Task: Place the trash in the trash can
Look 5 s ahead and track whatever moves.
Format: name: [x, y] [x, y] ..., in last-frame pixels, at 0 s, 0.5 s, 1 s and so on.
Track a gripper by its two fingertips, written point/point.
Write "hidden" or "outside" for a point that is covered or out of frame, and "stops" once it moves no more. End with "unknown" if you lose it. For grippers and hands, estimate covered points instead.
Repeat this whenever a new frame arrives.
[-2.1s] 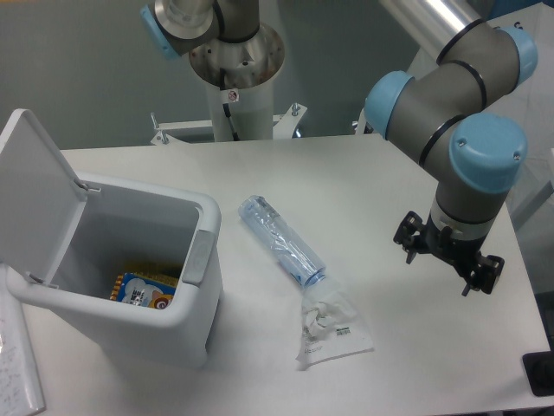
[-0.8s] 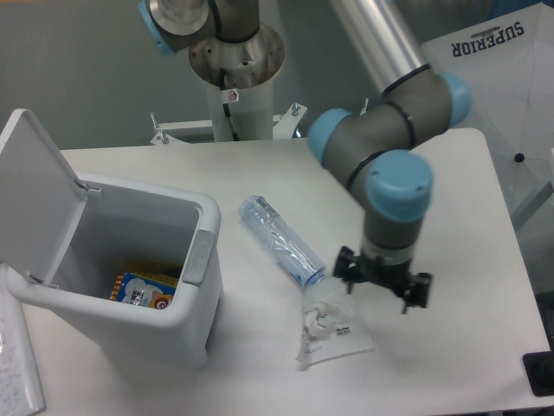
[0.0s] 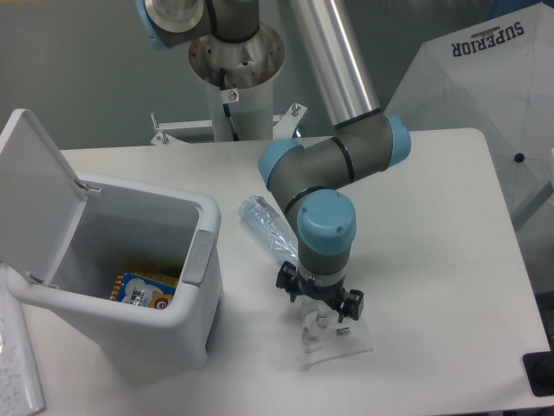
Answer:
clear plastic bag: [332, 328] [330, 330] [329, 332] [329, 330] [330, 329] [296, 303] [208, 261] [138, 242] [127, 248] hidden hidden
gripper: [339, 316]/[295, 297] [338, 327]/[295, 309] [322, 318]/[322, 318] [331, 325]/[331, 325] [327, 315]/[327, 315] [289, 290]/[289, 290] [207, 241]/[206, 241] [129, 222]/[113, 213] [150, 223]/[83, 183] [175, 222]/[106, 183] [269, 239]/[196, 209]

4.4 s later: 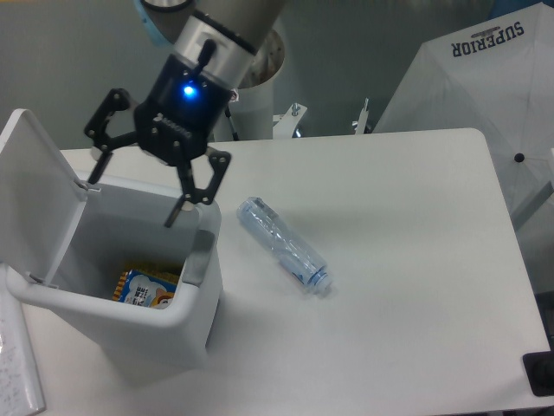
gripper: [160, 223]/[92, 183] [239, 227]/[167, 194] [325, 257]/[256, 240] [354, 250]/[305, 256] [377, 251]/[345, 280] [361, 265]/[334, 299] [358, 277]/[329, 310] [354, 277]/[325, 308] [345, 280]/[323, 303] [342, 277]/[321, 299] [335, 283]/[324, 293]

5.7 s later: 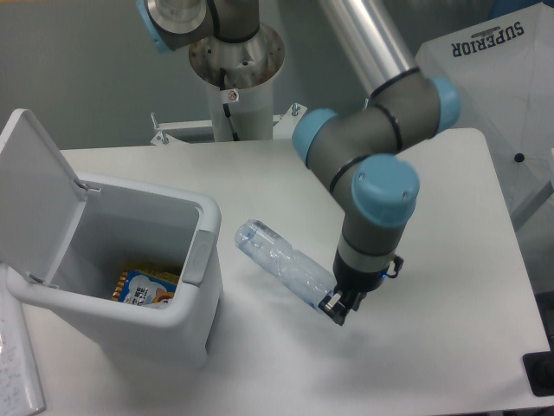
clear plastic bottle: [290, 266] [315, 277] [351, 294] [299, 243] [196, 231] [123, 242] [128, 257] [164, 279] [164, 283] [163, 287] [163, 290]
gripper: [350, 311]/[340, 320] [387, 322]/[378, 328] [420, 335]/[408, 339] [364, 267]/[348, 266] [206, 232]/[188, 225] [103, 279]/[87, 272] [106, 284]/[73, 264] [146, 280]/[74, 235] [279, 245]/[200, 214] [398, 221]/[318, 212] [387, 209]/[323, 191]

